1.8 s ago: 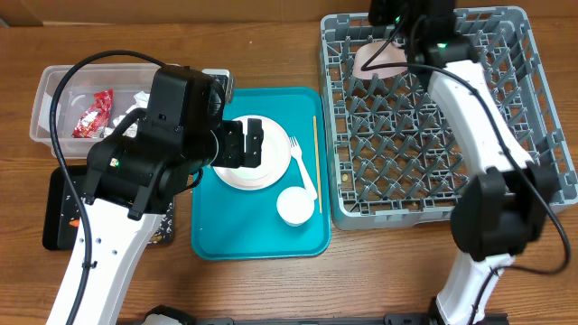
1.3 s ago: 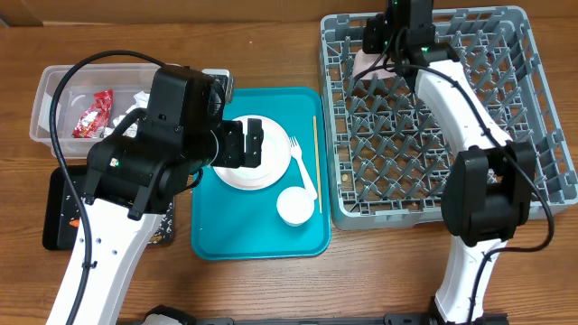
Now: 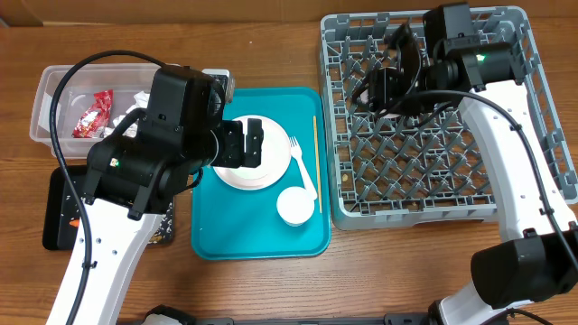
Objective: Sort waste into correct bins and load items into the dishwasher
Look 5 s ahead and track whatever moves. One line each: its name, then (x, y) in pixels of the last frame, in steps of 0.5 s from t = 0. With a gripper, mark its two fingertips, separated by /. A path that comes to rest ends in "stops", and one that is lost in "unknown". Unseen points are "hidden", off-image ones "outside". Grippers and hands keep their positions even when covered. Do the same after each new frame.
robot's left gripper: (207, 132)/(260, 134) (207, 132)/(260, 134) (208, 128)/(261, 130) (214, 141)/(263, 142) (221, 153)/(265, 153) (212, 162)/(254, 157) (219, 158)/(249, 152) (221, 157)/(248, 152) (232, 156)/(249, 153) (233, 155)/(249, 152) (240, 159)/(240, 158)
robot's right gripper: (352, 103)/(376, 106) (355, 136)/(393, 142) (359, 141)/(399, 147) (361, 142)/(402, 148) stops

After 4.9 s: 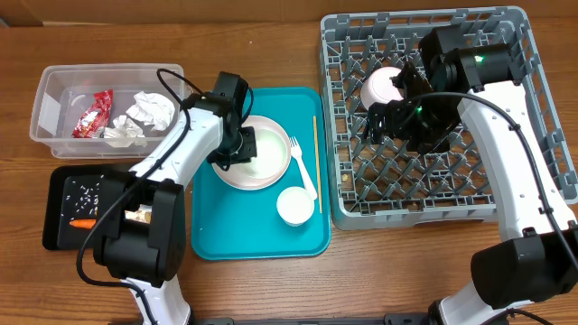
white bowl: (259, 152) (265, 134) (282, 129) (318, 141) (318, 143) (318, 143) (318, 143) (319, 143) (318, 141) (315, 138) (321, 116)
robot's left gripper: (238, 159)/(242, 158) (236, 146)/(237, 146) (260, 134)/(261, 134) (290, 140)/(290, 140) (290, 143)/(290, 143) (290, 143)/(290, 143) (290, 143)/(290, 143) (290, 143)/(290, 143) (283, 143)/(301, 143) (269, 113)/(288, 114) (215, 86)/(263, 82)
robot's right gripper: (363, 142)/(405, 147) (362, 136)/(404, 141) (355, 131)/(395, 136) (342, 139)/(381, 142) (335, 142)/(360, 141) (330, 142)/(352, 139) (334, 145)/(346, 144) (341, 141)/(343, 141) (340, 142)/(340, 142) (338, 140)/(338, 140) (343, 113)/(343, 113)

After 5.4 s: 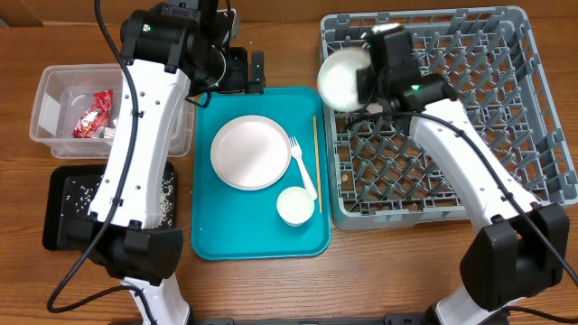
white bowl: (346, 79) (462, 16) (469, 26) (467, 29) (456, 29) (453, 31) (448, 59) (438, 67) (434, 43) (436, 67) (436, 81)
robot's right gripper: (382, 70)/(382, 70) (504, 16)/(504, 16) (502, 25)/(502, 25) (495, 38)/(495, 38) (478, 42)/(478, 42) (475, 45)/(475, 45) (458, 64)/(463, 60) (428, 94)/(462, 74) (438, 60)/(457, 55) (470, 70)/(470, 70) (444, 81)/(444, 81)

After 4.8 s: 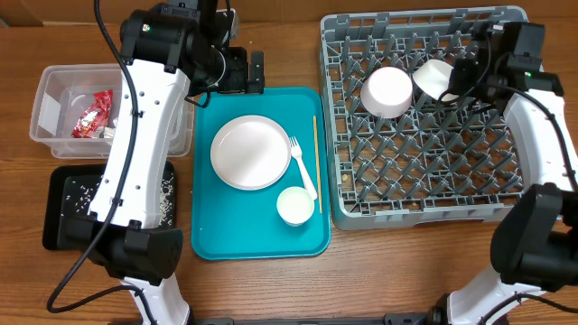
robot's left gripper: (215, 86)/(263, 82) (215, 86)/(263, 82) (215, 86)/(263, 82) (215, 86)/(263, 82) (215, 86)/(263, 82) (215, 87)/(263, 82) (215, 87)/(263, 82) (215, 83)/(263, 79) (220, 114)/(268, 109) (255, 133)/(288, 132) (272, 189)/(291, 193)
robot's right gripper: (450, 75)/(450, 75) (435, 88)/(435, 88) (448, 65)/(449, 65) (436, 81)/(437, 81) (447, 63)/(455, 64) (419, 111)/(457, 119) (398, 141)/(433, 152) (398, 141)/(432, 151) (399, 149)/(435, 160) (399, 154)/(435, 166) (401, 157)/(438, 169)

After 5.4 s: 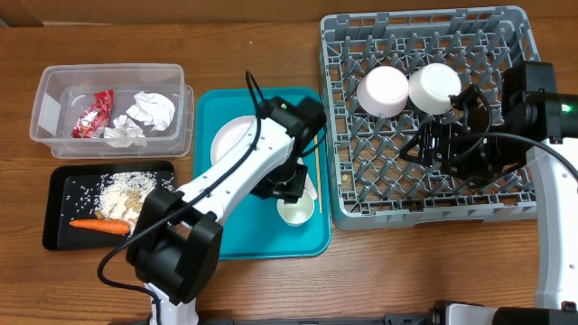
white cup: (295, 206) (294, 189) (293, 173) (304, 153) (324, 131) (336, 126) (344, 133) (349, 136) stops
robot's left gripper: (265, 198)/(284, 201) (275, 205)/(275, 205) (263, 186)/(263, 186) (308, 157)/(308, 157) (314, 116)/(314, 116) (324, 118)/(324, 118) (337, 127)/(337, 127) (337, 128)/(337, 128) (337, 128)/(337, 128) (336, 127)/(336, 127) (332, 121)/(331, 126)
robot's right gripper: (401, 156)/(438, 168) (401, 155)/(438, 167) (402, 146)/(439, 157) (400, 154)/(436, 164) (385, 162)/(401, 151) (368, 164)/(372, 129) (351, 164)/(351, 120) (349, 160)/(351, 118) (349, 161)/(351, 120) (349, 155)/(350, 127) (349, 155)/(350, 128)

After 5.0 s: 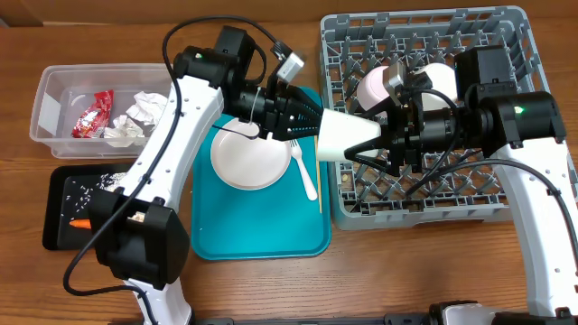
white cup: (349, 136) (353, 127) (391, 114) (443, 120) (457, 135) (456, 135) (466, 137) (457, 139) stops
robot's left gripper: (332, 121)/(331, 126) (321, 109)/(319, 124) (292, 115)/(303, 124) (264, 127)/(293, 130) (253, 129)/(286, 134) (223, 127)/(262, 138) stops
robot's right gripper: (349, 155)/(350, 128) (349, 154)/(351, 128) (391, 102)/(410, 97) (451, 119)/(481, 130) (444, 128)/(473, 139) (443, 129)/(470, 139) (454, 129)/(480, 141) (446, 132)/(471, 144) (445, 131)/(470, 143) (439, 129)/(476, 147) (441, 129)/(481, 149)

